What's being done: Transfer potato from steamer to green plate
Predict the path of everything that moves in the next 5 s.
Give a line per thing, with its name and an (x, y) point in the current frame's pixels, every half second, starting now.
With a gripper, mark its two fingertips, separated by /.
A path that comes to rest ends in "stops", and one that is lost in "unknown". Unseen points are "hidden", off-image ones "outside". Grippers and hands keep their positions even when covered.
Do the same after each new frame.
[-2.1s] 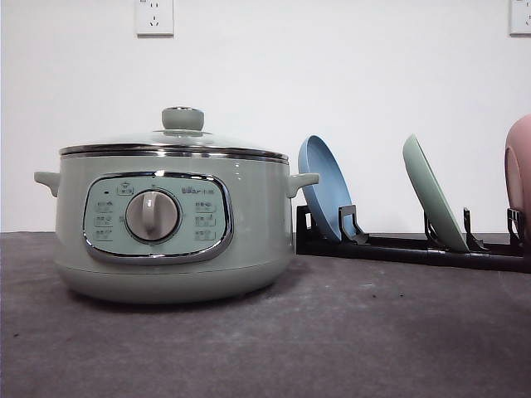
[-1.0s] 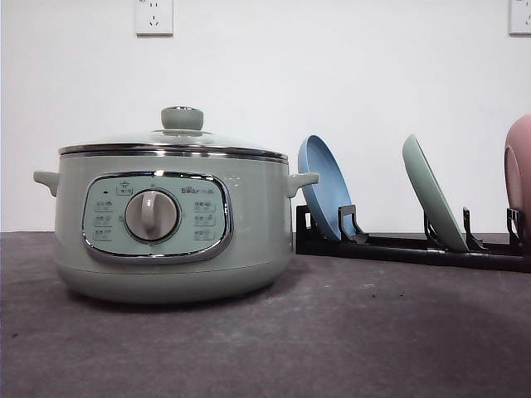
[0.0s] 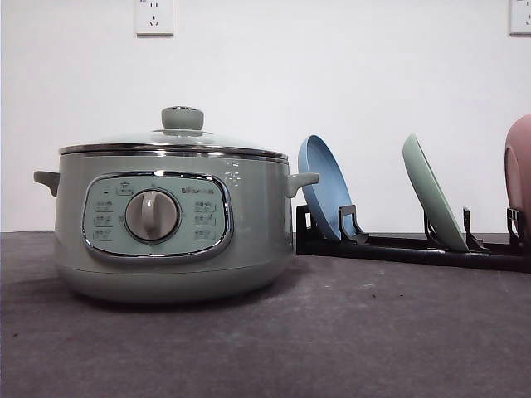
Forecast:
green plate: (435, 194) (435, 194) (435, 194) (435, 194) (435, 194) (435, 194) (435, 193) (436, 192) (433, 167) (438, 84) (453, 4)
robot's right gripper: outside outside outside outside (388, 43)/(433, 70) (375, 119)/(416, 139) (383, 146)/(403, 155) (392, 150)/(395, 151) (395, 122)/(395, 122) outside outside

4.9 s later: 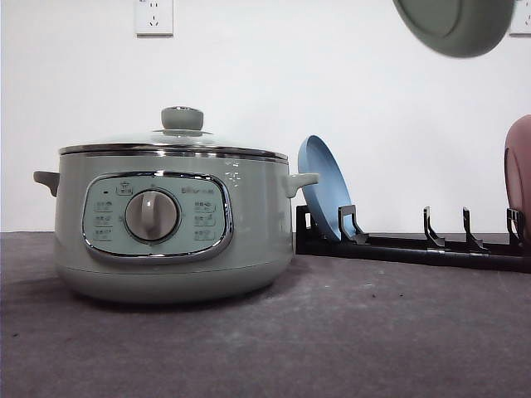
green plate: (453, 4) (453, 3) (450, 118) (465, 280) (465, 332) stops
robot's left gripper: outside outside outside outside outside outside outside (115, 26)/outside (174, 100)/(223, 83) (196, 140)/(244, 130) (203, 139)/(231, 133)
robot's right gripper: outside outside (400, 98)/(401, 98) (434, 309)/(434, 308) (396, 371)/(425, 332) (293, 113)/(355, 131) outside outside outside stops

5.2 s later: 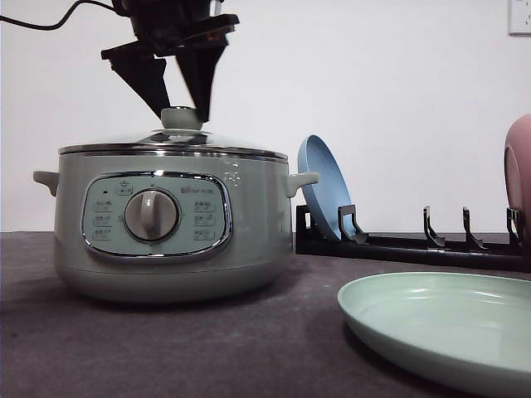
glass steamer lid: (174, 141) (172, 108) (170, 73) (153, 38) (87, 26) (39, 31) (28, 32) stops
robot's left gripper: (209, 137)/(223, 134) (215, 134)/(215, 134) (211, 72)/(211, 72) (182, 13)/(182, 13) (106, 8)/(107, 8) (43, 13)/(43, 13) stops
robot's right gripper: outside outside outside outside outside outside outside/(372, 13) (214, 42)/(257, 77) (136, 135)/(180, 153) (142, 171)/(181, 176) (139, 200)/(179, 205)

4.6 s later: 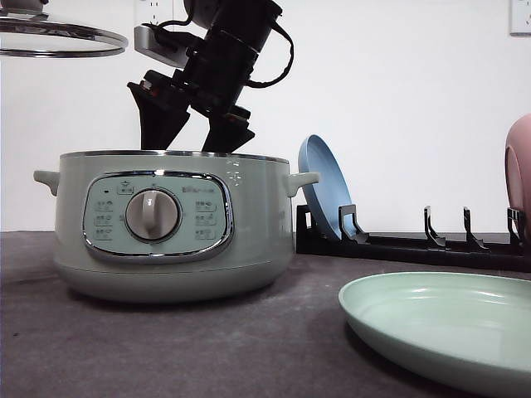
brown potato: hidden hidden hidden hidden hidden (315, 2) (450, 67) (495, 202) (490, 271) (490, 285) (491, 299)
robot's right gripper: (140, 170)/(179, 175) (137, 205)/(177, 210) (139, 219)/(170, 223) (148, 221)/(168, 224) (176, 92)/(197, 103) outside (467, 16)/(486, 32) (483, 232)/(511, 236) (445, 263)/(476, 268) (457, 279)/(490, 284) (459, 302)/(494, 307)

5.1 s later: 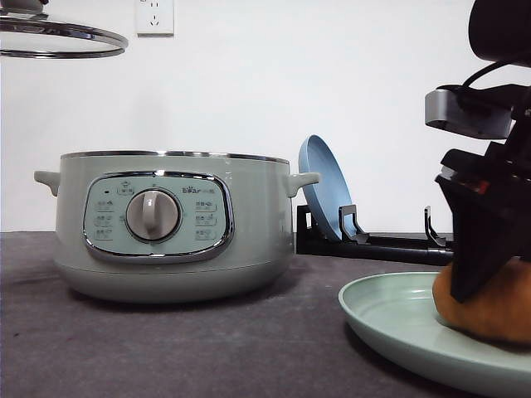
glass steamer lid: (27, 32) (27, 32) (31, 31) (64, 32) (122, 35) (151, 35) (150, 56) (156, 90) (168, 118) (171, 133) (172, 137)
robot's left gripper: (44, 14)/(44, 14) (44, 14)/(44, 14) (48, 13)/(48, 13) (74, 12)/(75, 12) (156, 21)/(157, 21) (186, 14)/(186, 14) (187, 37)/(187, 36) (198, 84)/(198, 84) (205, 105)/(205, 105) (211, 129)/(211, 128) (212, 133)/(212, 133)
robot's right gripper: (451, 300)/(502, 309) (426, 169)/(497, 190) outside outside outside stops

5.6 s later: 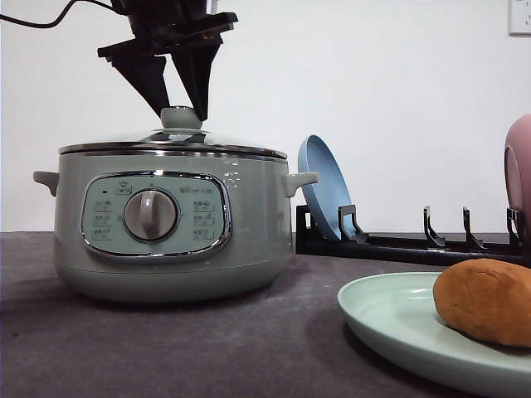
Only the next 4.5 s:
robot's left gripper: (199, 135)/(226, 130) (186, 136)/(235, 127) (159, 31)/(210, 11) outside outside outside outside outside outside outside

